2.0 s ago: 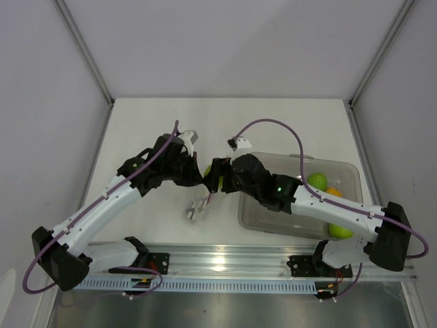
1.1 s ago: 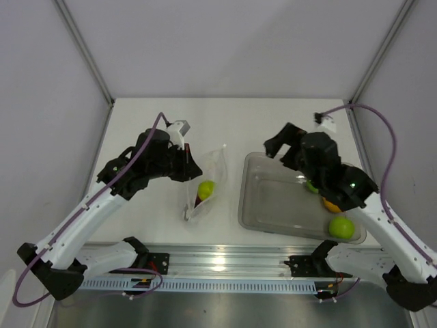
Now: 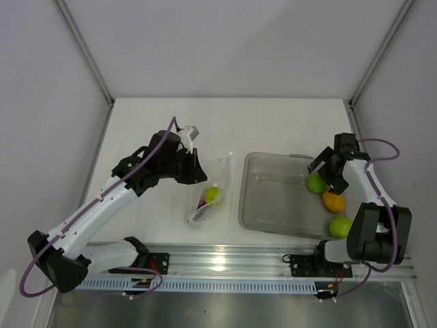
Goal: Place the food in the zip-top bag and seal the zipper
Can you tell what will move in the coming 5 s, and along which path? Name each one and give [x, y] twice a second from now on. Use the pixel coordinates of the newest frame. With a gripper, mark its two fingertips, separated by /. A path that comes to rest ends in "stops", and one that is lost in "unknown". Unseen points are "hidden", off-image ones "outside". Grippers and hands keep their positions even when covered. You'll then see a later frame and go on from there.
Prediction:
round bumpy green fruit: [317, 182] [316, 182] [310, 182] [293, 181] [262, 176] [220, 168] [218, 173] [215, 199] [207, 207] [210, 205] [212, 209]
reddish-purple food item: [203, 203] [205, 204] [206, 204] [206, 204] [206, 204] [206, 204] [206, 204] hidden [204, 194] [209, 191] [211, 194]
robot's right gripper: [311, 174]/[329, 190] [309, 175]/[327, 189] [308, 174]/[321, 185] [293, 171]/[308, 181] [255, 166]/[272, 172] [211, 161]/[230, 164] [209, 164]/[229, 166] [207, 166]/[233, 168] [278, 134]/[302, 148] [334, 185]/[351, 206] [336, 189]/[352, 210]

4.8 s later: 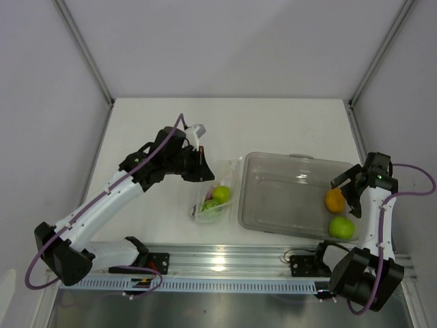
orange fruit: [335, 200] [335, 200] [327, 198] [322, 194] [295, 171] [245, 162] [223, 171] [221, 198] [226, 202] stops
robot's right gripper: [335, 189]/[351, 210] [334, 188]/[349, 208] [322, 184]/[338, 202] [316, 191]/[328, 203] [295, 168]/[309, 178] [231, 154]/[248, 159] [210, 169]/[229, 171] [208, 169]/[234, 170] [243, 145]/[269, 154] [322, 148]/[339, 170] [333, 188]/[343, 213]

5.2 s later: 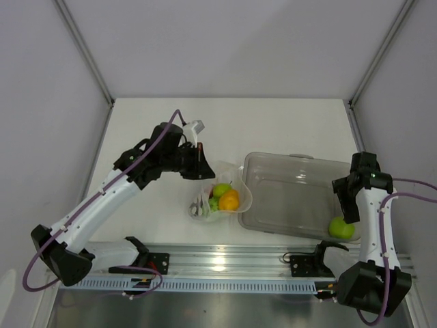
round bumpy green fruit: [216, 204] [216, 205] [216, 206] [216, 206] [215, 207] [214, 207] [214, 207] [214, 207] [212, 208] [208, 210] [208, 210]
green apple: [341, 228] [341, 228] [341, 227] [339, 224] [332, 211] [302, 181] [253, 168] [222, 176] [227, 190] [231, 205] [232, 205]
reddish-purple food item: [211, 194] [210, 196] [210, 197] [210, 197] hidden hidden hidden hidden hidden [199, 202] [199, 202]
robot's right gripper: [337, 194]/[346, 219] [341, 205]/[349, 229] [341, 213]/[347, 236] [338, 217]/[344, 237] [330, 204]/[339, 223] [299, 169]/[316, 184] [236, 158]/[256, 164] [210, 176]/[233, 176] [214, 176]/[241, 175] [234, 167]/[261, 170] [242, 193]/[252, 193]

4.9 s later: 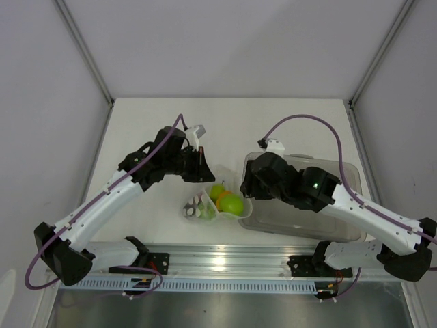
clear zip-top bag: [218, 197] [218, 197] [218, 197] [214, 195] [212, 194] [206, 189] [205, 193] [207, 198] [210, 201] stops
yellow-green pear: [218, 193] [218, 192] [217, 191] [215, 189] [216, 189] [210, 185] hidden hidden hidden hidden hidden
round bumpy green fruit: [208, 210] [208, 210] [208, 210] [204, 206] [210, 206] hidden hidden [209, 216] [214, 217] stops
orange fruit: [225, 201] [225, 200] [225, 200] [222, 199] [221, 195] [211, 191] [211, 194] [214, 200] [214, 200] stops
green apple: [231, 205] [232, 204] [232, 204] [226, 206] [219, 204] [201, 205] [197, 210] [202, 217] [206, 219] [205, 220] [201, 220]
reddish-purple food item: [199, 202] [199, 202] [198, 202] [195, 198] [195, 198] [196, 193] hidden hidden hidden hidden hidden
robot's left gripper: [214, 179]/[214, 179] [215, 178]/[215, 178] [215, 178]/[215, 178] [215, 178]/[215, 178] [214, 180]/[214, 180] [201, 175]/[201, 175] [203, 182]/[203, 182] [209, 191]/[209, 191] [208, 191]/[209, 191] [206, 190]/[213, 193] [202, 192]/[212, 196]
robot's right gripper: [242, 187]/[254, 187] [244, 199]/[254, 199] [248, 201]/[258, 202] [240, 201]/[244, 201] [236, 197]/[236, 197] [221, 173]/[221, 173] [222, 189]/[222, 189] [216, 184]/[216, 184] [214, 182]/[214, 182] [209, 185]/[209, 185] [213, 184]/[213, 184]

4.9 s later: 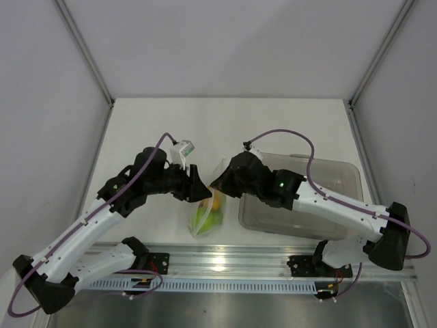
clear zip-top bag: [208, 204] [206, 204] [204, 203] [205, 204] [204, 202] [202, 202] [203, 202] [208, 207] [211, 212] [210, 221] [208, 224]
yellow-green pear: hidden [217, 202] [217, 202] [218, 203] [217, 202] [217, 202] [217, 202] [223, 208] [227, 213] [228, 221] [229, 226]
round bumpy green fruit: [215, 217] [212, 219] [210, 219] [211, 221] [209, 219] [208, 219] [208, 218] [212, 225] [214, 231] [212, 240] [212, 246]
orange fruit: [211, 202] [210, 202] [210, 201] [212, 203] [211, 202] [209, 200] [209, 200] [214, 205] [218, 211] [218, 219] [217, 224]
green apple: [202, 220] [197, 220] [194, 217] [197, 220] [193, 218] [191, 217] [193, 217] [197, 222] [199, 227] [196, 235] [193, 241]
robot's left gripper: [202, 190]/[211, 194] [202, 193]/[213, 198] [198, 192]/[209, 196] [198, 189]/[210, 195] [199, 189]/[210, 195] [200, 189]/[210, 195] [202, 193]/[205, 194] [204, 196]/[204, 196] [211, 204]/[211, 204] [212, 213]/[212, 213] [209, 217]/[209, 217]
robot's right gripper: [212, 184]/[212, 184] [211, 184]/[211, 184] [210, 184]/[210, 184] [211, 187]/[211, 187] [210, 186]/[210, 186] [209, 184]/[209, 184] [209, 183]/[209, 184] [209, 167]/[230, 179] [253, 179]/[270, 176] [245, 197]/[253, 183] [244, 193]/[247, 179]

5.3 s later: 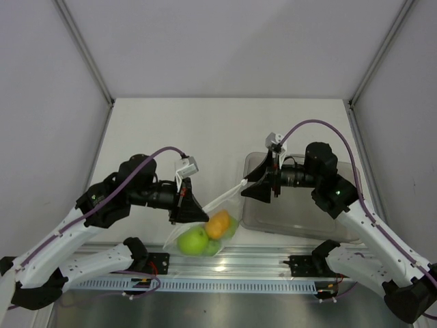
clear zip-top bag: [208, 224] [208, 225] [214, 226] [220, 216] [220, 210] [213, 210] [211, 209] [212, 208] stops
yellow-green pear: [229, 226] [231, 228] [238, 233] [246, 215] [249, 205] [243, 209] [241, 211] [240, 213] [240, 213] [241, 212] [244, 211]
round bumpy green fruit: [212, 247] [213, 249] [218, 251] [226, 232] [228, 221] [220, 223] [217, 223] [216, 222] [216, 222] [217, 221] [220, 223]
orange fruit: [218, 225] [220, 225] [226, 228] [230, 216] [227, 210] [218, 211] [216, 210] [215, 210] [214, 210] [216, 210] [219, 210]
green apple: [193, 241] [194, 242] [198, 243] [206, 229] [206, 219] [198, 218] [195, 215] [194, 213] [194, 213] [196, 213] [199, 215]
robot's left gripper: [209, 218]/[209, 218] [210, 219]/[210, 219] [213, 217]/[213, 217] [211, 208]/[211, 210] [201, 187]/[210, 200] [206, 168]/[212, 177] [209, 169]/[215, 177] [213, 172]/[217, 178] [216, 177]/[217, 179] [216, 182]/[216, 182] [215, 186]/[215, 186]
robot's right gripper: [241, 192]/[244, 179] [240, 191]/[240, 182] [241, 192]/[241, 190] [239, 191]/[239, 191] [227, 187]/[227, 187] [212, 191]/[212, 191] [211, 189]/[211, 189] [210, 189]/[210, 189] [210, 189]/[210, 189] [213, 189]/[213, 189] [220, 184]/[220, 184]

